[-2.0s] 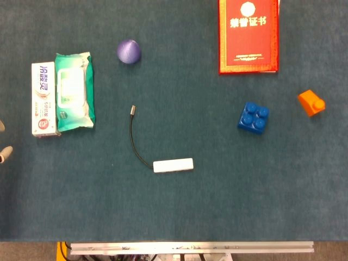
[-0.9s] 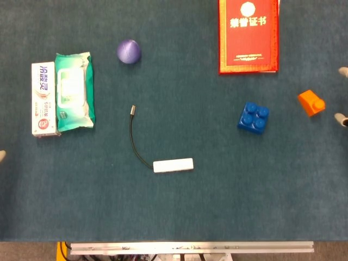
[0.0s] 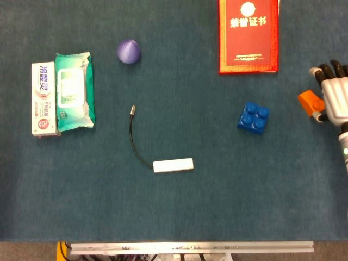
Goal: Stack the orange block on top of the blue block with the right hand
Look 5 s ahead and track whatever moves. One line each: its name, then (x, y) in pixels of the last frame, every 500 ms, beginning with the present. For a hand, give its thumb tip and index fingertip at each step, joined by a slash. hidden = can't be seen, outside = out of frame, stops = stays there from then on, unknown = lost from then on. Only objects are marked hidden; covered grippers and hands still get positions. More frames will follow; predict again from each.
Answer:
orange block: (312, 103) (312, 103) (312, 102) (316, 102) (318, 102) (318, 102) (318, 102) (318, 102) (316, 101) (303, 96) (284, 94)
right robot hand: (315, 114)/(312, 72) (306, 114)/(302, 72) (311, 113)/(308, 72) (323, 114)/(321, 73) (327, 117)/(327, 77) (324, 120)/(326, 87) (324, 114)/(327, 90) (324, 112)/(326, 92) (322, 109)/(323, 92) (310, 105)/(311, 87) (292, 104)/(292, 85)

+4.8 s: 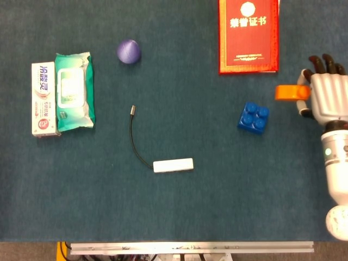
orange block: (293, 92) (271, 97) (263, 102) (262, 104) (265, 104) (264, 105) (262, 107) stops
right robot hand: (300, 102)/(300, 84) (279, 107)/(279, 88) (270, 112)/(271, 94) (268, 114)/(271, 96) (270, 115)/(274, 97) (269, 115)/(273, 97) (267, 117)/(271, 99) stops

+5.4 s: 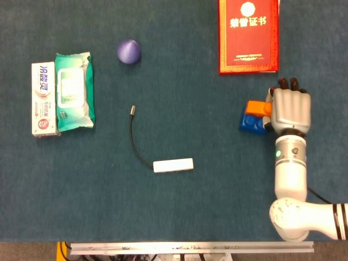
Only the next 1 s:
right robot hand: (266, 119)/(269, 101) (276, 116)/(279, 76) (316, 120)/(320, 79)

